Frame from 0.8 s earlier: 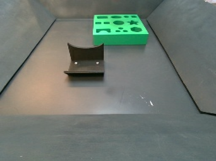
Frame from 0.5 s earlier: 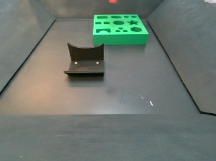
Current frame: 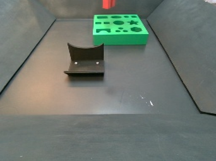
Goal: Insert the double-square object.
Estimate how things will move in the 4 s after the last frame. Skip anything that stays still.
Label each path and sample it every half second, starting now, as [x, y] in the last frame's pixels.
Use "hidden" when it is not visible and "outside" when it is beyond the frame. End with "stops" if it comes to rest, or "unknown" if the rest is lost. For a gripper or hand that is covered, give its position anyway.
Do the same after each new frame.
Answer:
red double-square peg: [109, 4] [109, 6] [109, 7] [109, 8] [108, 9] [106, 9] [103, 10] [103, 11] [102, 13]

